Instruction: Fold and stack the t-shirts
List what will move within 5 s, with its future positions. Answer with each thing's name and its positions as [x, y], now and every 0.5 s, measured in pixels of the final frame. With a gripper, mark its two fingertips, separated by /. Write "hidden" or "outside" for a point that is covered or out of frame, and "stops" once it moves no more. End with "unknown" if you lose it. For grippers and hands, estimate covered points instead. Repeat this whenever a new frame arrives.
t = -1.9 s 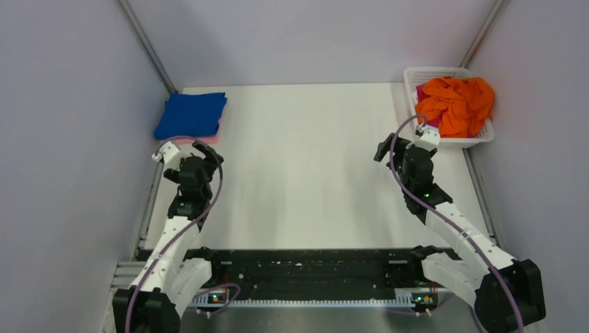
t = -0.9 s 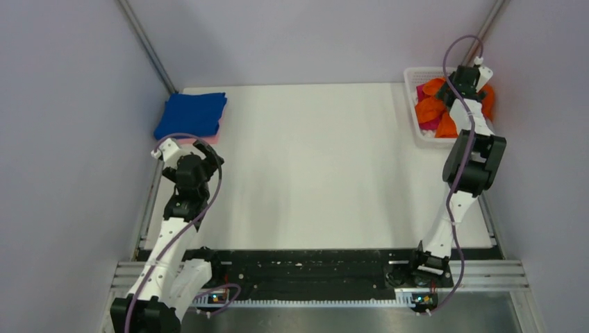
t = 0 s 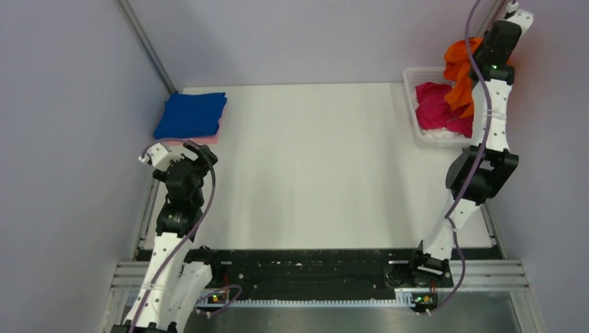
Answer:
orange t-shirt: [470, 75] [368, 126] [308, 161] [303, 169] [303, 170] [304, 173] [298, 148] [287, 143] [292, 156] [312, 166] [320, 163]
robot's left gripper: [185, 164]/[205, 146] [196, 164]/[217, 149] [214, 169]/[234, 156] [258, 190]/[274, 182] [277, 181]/[277, 181] [267, 163]/[267, 163] [207, 106]/[207, 106] [145, 112]/[145, 112] [146, 127]/[146, 127] [196, 125]/[196, 125] [234, 135]/[239, 132]
robot's right gripper: [481, 55]/[484, 56] [375, 41]/[378, 40] [321, 177]/[340, 160] [335, 156]/[358, 152] [340, 192]/[358, 191] [342, 182]/[342, 182] [385, 110]/[385, 110] [465, 98]/[466, 98] [468, 113]/[469, 113] [469, 115]/[469, 115] [407, 118]/[407, 118]

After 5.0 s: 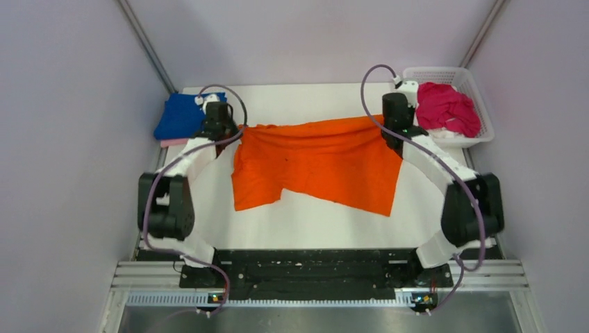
orange t-shirt: [319, 163] [319, 157] [319, 157] [319, 157] [321, 156] [321, 156] [321, 156] [327, 145] [326, 136] [286, 179] [306, 193]
robot's left gripper: [234, 135]/[240, 131] [229, 127]/[250, 115] [228, 197]/[246, 185] [238, 207]/[249, 200] [244, 196]/[244, 196] [243, 199]/[243, 199] [243, 200]/[243, 200] [243, 156]/[243, 156] [193, 92]/[193, 92] [112, 93]/[112, 93] [188, 80]/[188, 80]
robot's right gripper: [406, 118]/[407, 118] [384, 113]/[411, 117] [381, 153]/[406, 163] [381, 163]/[406, 173] [382, 173]/[408, 183] [382, 202]/[396, 210] [386, 197]/[392, 199] [398, 159]/[398, 160] [446, 101]/[446, 102] [466, 123]/[467, 123] [427, 126]/[428, 126]

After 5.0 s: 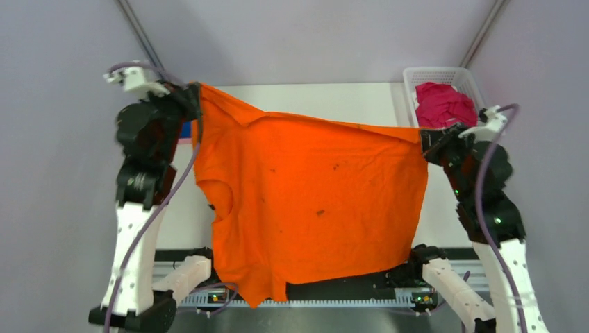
robot's left gripper: [197, 83]/[197, 83] [241, 118]/[261, 110] [258, 142]/[278, 131] [274, 149]/[292, 138] [286, 126]/[302, 115] [280, 129]/[296, 118] [254, 164]/[271, 152] [250, 167]/[268, 155] [250, 167]/[268, 155] [248, 168]/[267, 156] [244, 168]/[262, 155]
robot's right gripper: [424, 129]/[424, 129] [381, 137]/[401, 146] [368, 142]/[390, 153] [362, 147]/[384, 158] [362, 150]/[383, 160] [316, 147]/[336, 135] [284, 144]/[296, 125] [280, 143]/[289, 123] [274, 146]/[285, 126] [275, 142]/[284, 121] [287, 122]/[301, 105]

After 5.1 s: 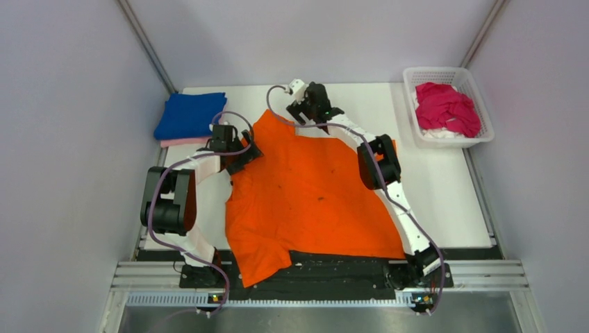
orange t-shirt: [310, 197] [310, 197] [310, 197] [310, 189] [311, 169] [311, 164] stops
robot's left gripper: [244, 167]/[262, 155] [243, 169]/[261, 156] [247, 165]/[267, 155] [250, 152]/[271, 144] [252, 127]/[271, 119] [245, 130]/[268, 122] [237, 213]/[261, 204] [241, 240]/[257, 232] [251, 240]/[256, 238] [259, 234]/[259, 234] [259, 239]/[259, 239]
robot's right gripper: [297, 116]/[312, 100] [303, 114]/[322, 102] [334, 151]/[358, 147] [351, 155]/[375, 157] [352, 128]/[374, 132] [373, 117]/[399, 124] [387, 166]/[409, 179] [387, 192]/[409, 207] [390, 192]/[412, 207] [393, 206]/[405, 215] [398, 210]/[398, 210]

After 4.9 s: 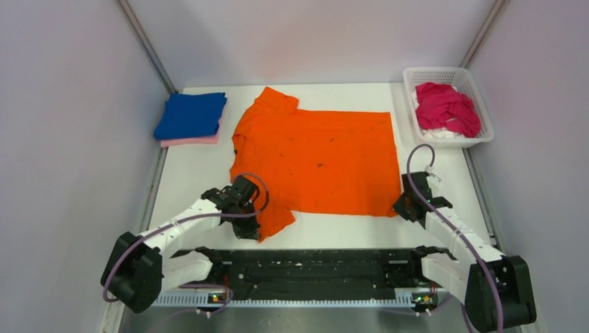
orange t-shirt: [312, 164] [313, 166] [315, 157] [315, 150] [314, 148] [314, 147] [312, 147] [309, 148] [309, 147] [312, 149] [311, 153]
robot's left gripper: [259, 238]/[259, 238] [270, 238]/[270, 238] [287, 175]/[287, 175] [263, 141]/[263, 141] [260, 131]/[260, 131] [244, 116]/[261, 110] [261, 165]/[281, 159] [237, 173]/[257, 162] [216, 176]/[237, 164] [228, 159]/[249, 147] [247, 172]/[266, 162]
robot's right gripper: [398, 209]/[398, 209] [399, 215]/[399, 215] [395, 188]/[395, 188] [400, 171]/[400, 171] [400, 166]/[400, 167] [397, 145]/[415, 157] [361, 162]/[384, 171] [361, 169]/[384, 178] [363, 166]/[386, 175] [368, 166]/[391, 176] [350, 172]/[373, 179]

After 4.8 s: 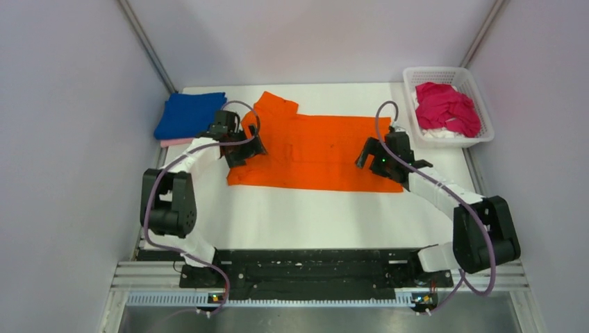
orange t-shirt: [312, 149] [310, 157] [311, 172] [312, 178] stops
robot's left gripper: [246, 163]/[266, 153] [245, 181]/[264, 171] [241, 210]/[261, 197] [237, 160]/[260, 149] [243, 112]/[264, 107] [251, 117]/[265, 114] [254, 120]/[266, 118] [263, 121]/[263, 121] [263, 127]/[263, 127] [267, 131]/[267, 131] [268, 134]/[268, 134]
robot's right gripper: [356, 163]/[379, 170] [354, 178]/[376, 186] [360, 199]/[383, 208] [363, 169]/[386, 179] [364, 163]/[389, 170] [364, 166]/[389, 172] [365, 163]/[389, 170] [367, 162]/[392, 169] [374, 135]/[395, 142] [375, 134]/[391, 138] [380, 140]/[392, 144]

